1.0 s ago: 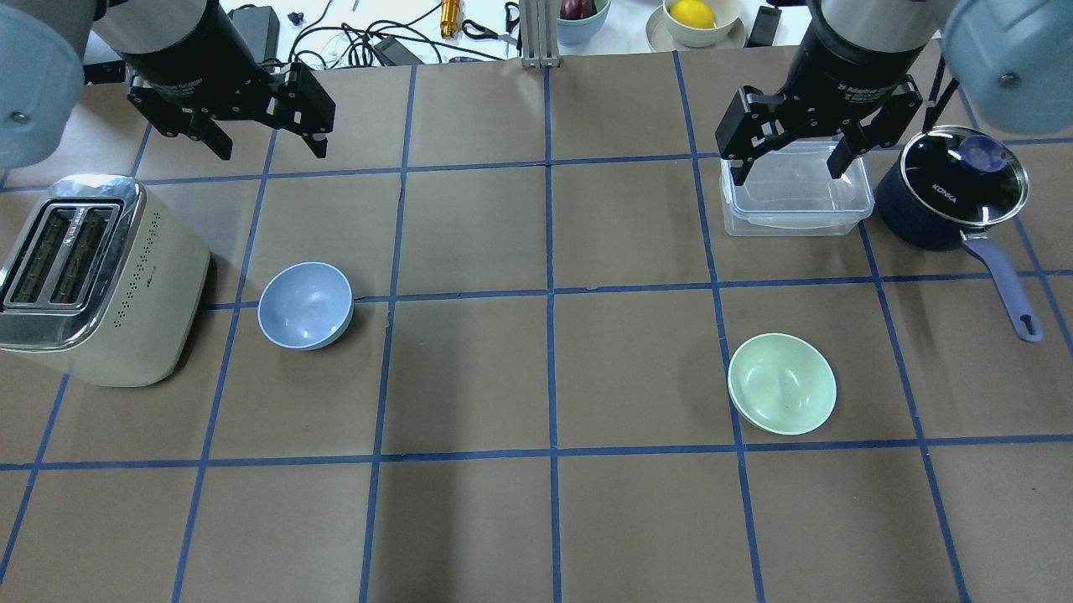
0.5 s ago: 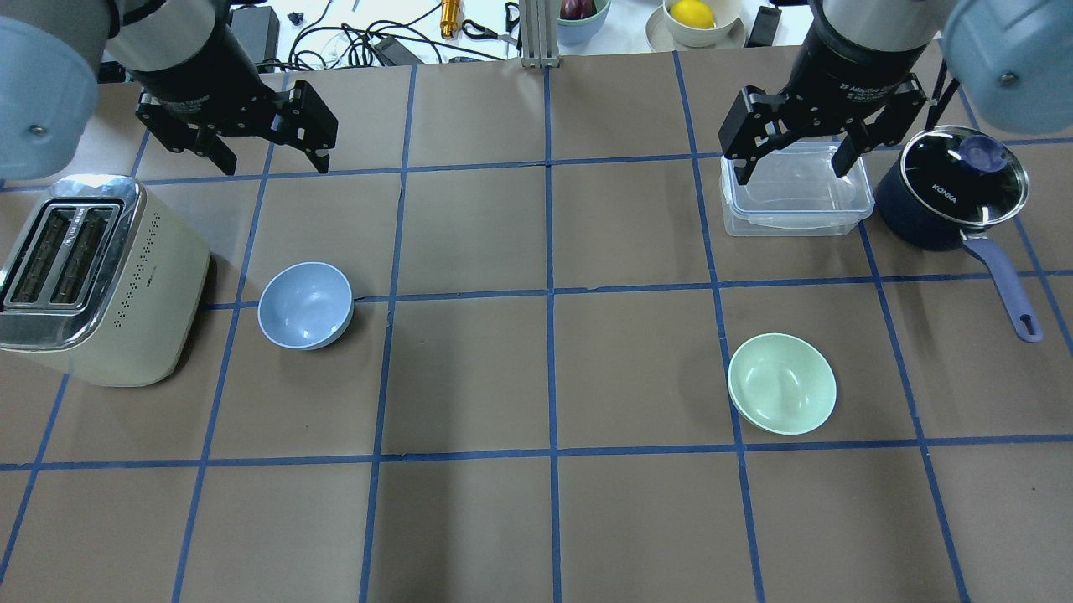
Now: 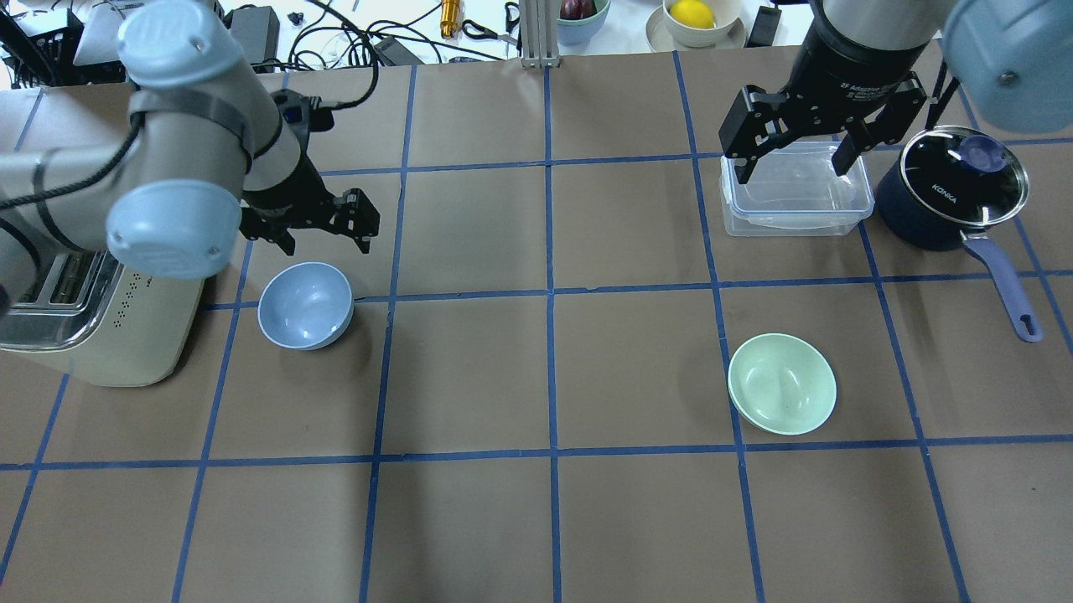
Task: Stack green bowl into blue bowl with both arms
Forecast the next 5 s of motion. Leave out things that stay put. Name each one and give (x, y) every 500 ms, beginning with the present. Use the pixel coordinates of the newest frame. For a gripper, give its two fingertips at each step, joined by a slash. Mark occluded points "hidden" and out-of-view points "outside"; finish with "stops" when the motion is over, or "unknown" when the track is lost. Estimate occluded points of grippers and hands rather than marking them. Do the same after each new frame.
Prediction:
blue bowl: (305, 305) (328, 302) (352, 298) (375, 295) (435, 298) (495, 301) (542, 303) stops
green bowl: (781, 384) (781, 384) (781, 384) (781, 384) (781, 384) (781, 384) (781, 381) (783, 370) (739, 326) (631, 276) (578, 271)
robot's left gripper: (294, 247)/(363, 244) (319, 312)/(377, 311) (341, 319)/(372, 319) (418, 291)/(421, 291) (548, 290)/(551, 290) (573, 293)/(577, 293) (499, 227)/(547, 221) (361, 182)/(434, 183) (275, 172)/(359, 174) (236, 174)/(321, 171) (240, 174)/(324, 170)
robot's right gripper: (743, 176)/(832, 169) (740, 177)/(829, 171) (743, 181)/(831, 175) (787, 193)/(873, 192) (821, 254)/(896, 250) (815, 335)/(883, 329) (810, 383)/(857, 378) (829, 380)/(832, 379) (793, 327)/(795, 327) (679, 278)/(682, 279) (599, 278)/(602, 279)

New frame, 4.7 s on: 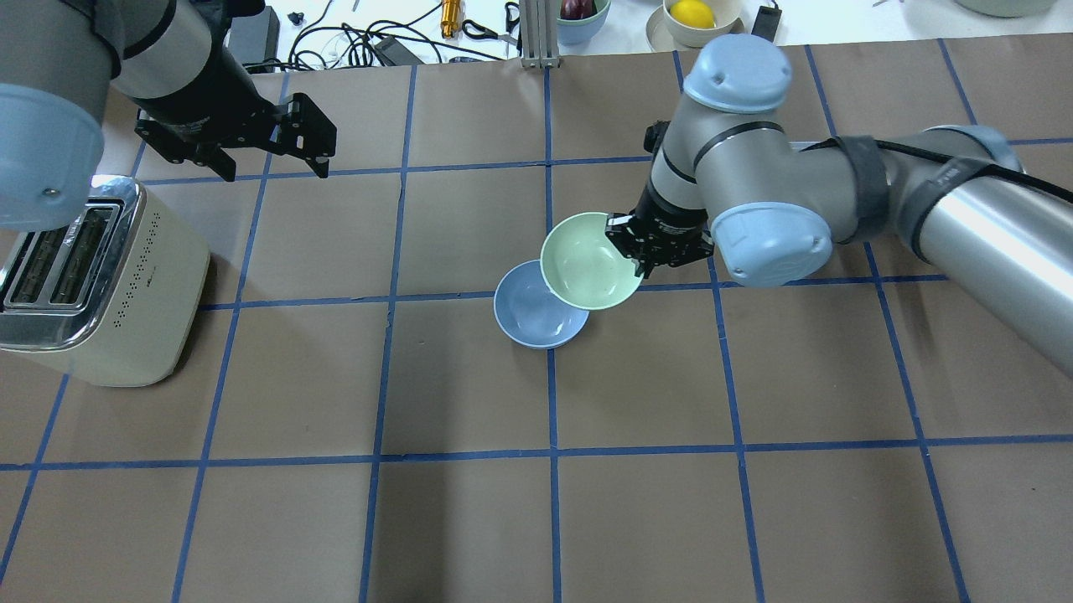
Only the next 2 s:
green bowl: (592, 261) (572, 276) (551, 291) (542, 298) (542, 298)
robot's right gripper: (643, 271)/(645, 271) (593, 286)/(596, 287) (586, 295)/(598, 297) (568, 232)/(631, 241) (676, 158)/(761, 157)

